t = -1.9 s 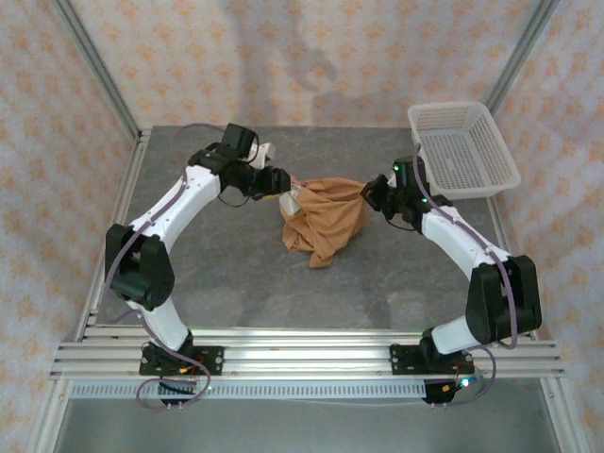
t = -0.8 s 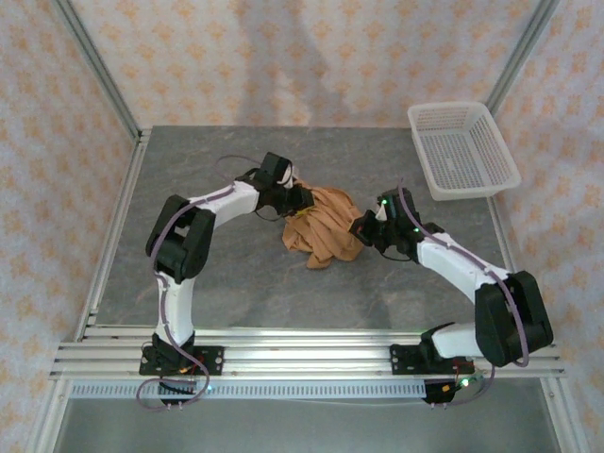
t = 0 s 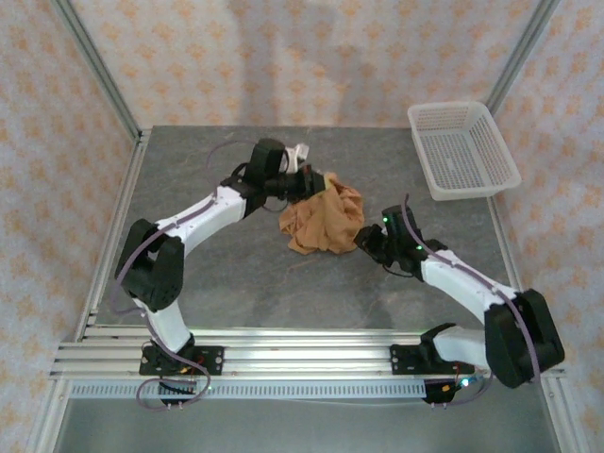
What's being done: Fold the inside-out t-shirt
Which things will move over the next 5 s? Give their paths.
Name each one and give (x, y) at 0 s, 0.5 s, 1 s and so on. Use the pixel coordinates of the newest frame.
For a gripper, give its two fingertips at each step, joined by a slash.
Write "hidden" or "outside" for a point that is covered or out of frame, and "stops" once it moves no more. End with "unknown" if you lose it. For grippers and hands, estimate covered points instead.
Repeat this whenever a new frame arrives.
orange t-shirt: (324, 215) (328, 213) (332, 210) (337, 227) (337, 228) (339, 227) (352, 219) (387, 210) (387, 210) (369, 203) (321, 187)
robot's left gripper: (329, 185)/(329, 185) (314, 219)/(314, 219) (290, 216)/(290, 216) (306, 231)/(306, 231) (308, 231)/(308, 231) (307, 232)/(308, 232) (294, 220)/(309, 215) (306, 230)/(321, 226) (342, 212)/(354, 210) (290, 180)/(290, 180) (213, 140)/(213, 140)
robot's right gripper: (357, 239)/(364, 245) (344, 214)/(355, 221) (373, 178)/(373, 178) (385, 260)/(394, 270) (350, 217)/(363, 224) (326, 208)/(336, 212) (383, 165)/(383, 165) (400, 183)/(400, 183) (400, 182)/(400, 182) (432, 175)/(432, 175) (434, 176)/(434, 176)

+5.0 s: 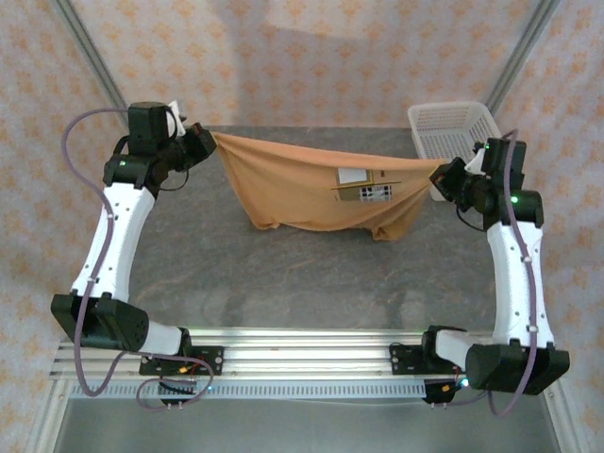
orange t-shirt: (321, 187) (312, 194) (299, 231) stops
robot's left gripper: (213, 141)/(213, 140) (195, 118)/(196, 118) (231, 173)/(247, 169) (347, 227)/(363, 233) (365, 254)/(367, 255) (362, 241)/(362, 241) (321, 242)/(322, 242) (324, 247)/(325, 247) (324, 247)/(325, 247) (323, 242)/(324, 242) (331, 222)/(331, 222)
robot's right gripper: (434, 176)/(434, 176) (432, 169)/(432, 169) (391, 183)/(402, 194) (412, 241)/(422, 250) (406, 250)/(414, 258) (376, 258)/(376, 258) (385, 260)/(385, 260) (363, 243)/(366, 245) (343, 248)/(356, 255) (351, 246)/(351, 246) (382, 240)/(382, 240)

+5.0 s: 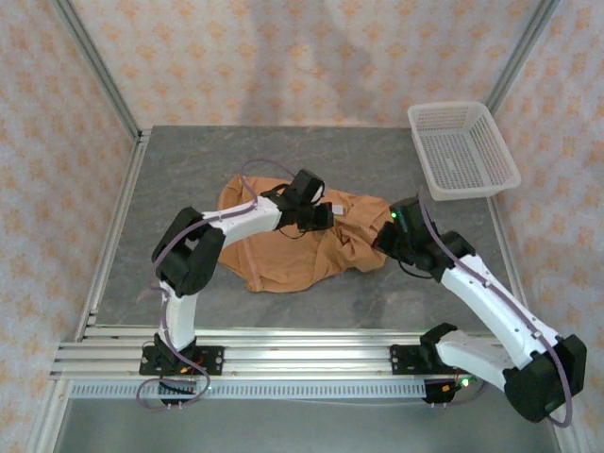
robot's left gripper: (331, 222)/(332, 222) (334, 233)/(334, 233) (332, 234)/(332, 234) (329, 231)/(329, 231) (340, 217)/(340, 216) (332, 230)/(332, 230) (335, 234)/(335, 234) (334, 234)/(335, 234) (334, 233)/(334, 233) (315, 229)/(330, 228) (330, 241)/(347, 242)
robot's right gripper: (382, 239)/(382, 239) (356, 246)/(358, 247) (341, 239)/(351, 245) (348, 236)/(348, 236) (353, 223)/(353, 223) (362, 264)/(368, 268) (355, 244)/(360, 246) (347, 250)/(354, 253) (353, 224)/(353, 224) (355, 224)/(355, 224) (375, 240)/(384, 246)

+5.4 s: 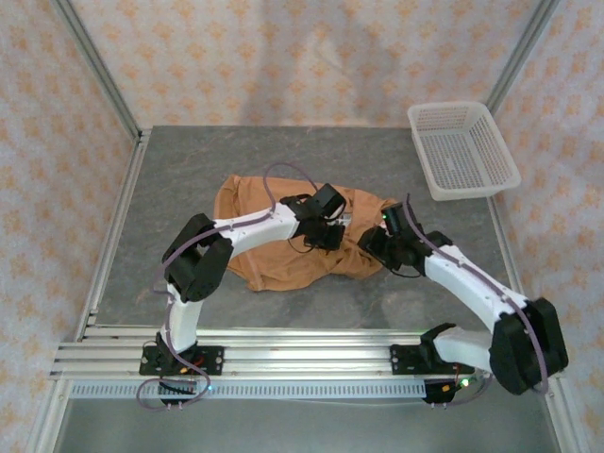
robot's left gripper: (335, 244)/(336, 245) (334, 219)/(334, 219) (308, 246)/(309, 246) (316, 234)/(317, 234) (318, 232)/(319, 232) (318, 233)/(319, 232) (325, 222)/(325, 222) (328, 222)/(328, 222) (327, 225)/(328, 225) (327, 229)/(328, 229) (324, 223)/(325, 223)
robot's right gripper: (363, 244)/(375, 253) (349, 244)/(349, 244) (354, 233)/(354, 233) (384, 252)/(390, 258) (342, 246)/(348, 249) (336, 242)/(336, 242) (368, 219)/(368, 219) (348, 234)/(348, 234) (333, 230)/(341, 237) (339, 228)/(342, 231) (345, 208)/(345, 208)

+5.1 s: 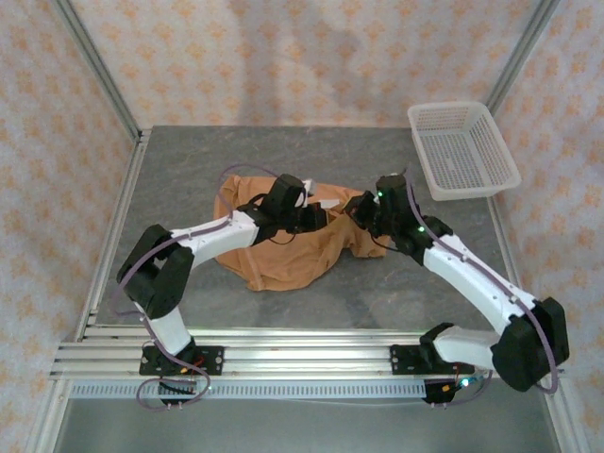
orange t-shirt: (294, 229) (295, 230) (296, 230) (296, 230) (296, 230) (302, 225) (323, 205) (309, 213) (300, 234) stops
robot's left gripper: (326, 220)/(327, 220) (327, 222)/(328, 222) (331, 226)/(331, 226) (285, 227)/(300, 225) (245, 270)/(262, 269) (256, 265)/(257, 265) (198, 186)/(198, 185) (200, 152)/(201, 152) (220, 177)/(237, 170) (219, 259)/(238, 253) (225, 262)/(234, 259)
robot's right gripper: (347, 207)/(347, 207) (364, 227)/(364, 227) (374, 237)/(382, 246) (346, 233)/(354, 238) (347, 241)/(350, 242) (361, 207)/(361, 207) (408, 157)/(408, 157) (422, 120)/(422, 120) (378, 154)/(396, 163) (358, 242)/(378, 248) (360, 284)/(372, 289)

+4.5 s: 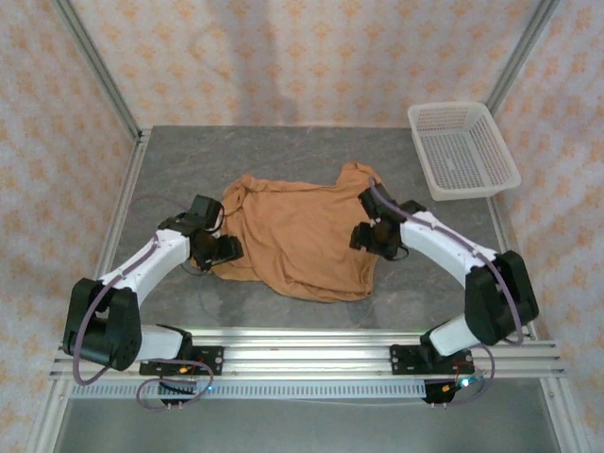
orange t-shirt: (300, 234) (300, 234) (301, 218) stops
robot's left gripper: (219, 260)/(238, 254) (225, 262)/(234, 259) (216, 234)/(216, 234) (256, 230)/(276, 232) (321, 246)/(333, 261) (328, 241)/(339, 258) (323, 233)/(330, 243) (316, 233)/(328, 248) (319, 238)/(319, 239) (330, 214)/(330, 214) (333, 226)/(333, 226)
robot's right gripper: (358, 244)/(378, 249) (360, 284)/(372, 288) (385, 231)/(385, 231) (375, 237)/(375, 237) (374, 231)/(374, 231) (373, 231)/(373, 231) (378, 227)/(378, 227) (382, 230)/(382, 230) (382, 232)/(382, 232) (385, 225)/(385, 225) (363, 229)/(364, 230)

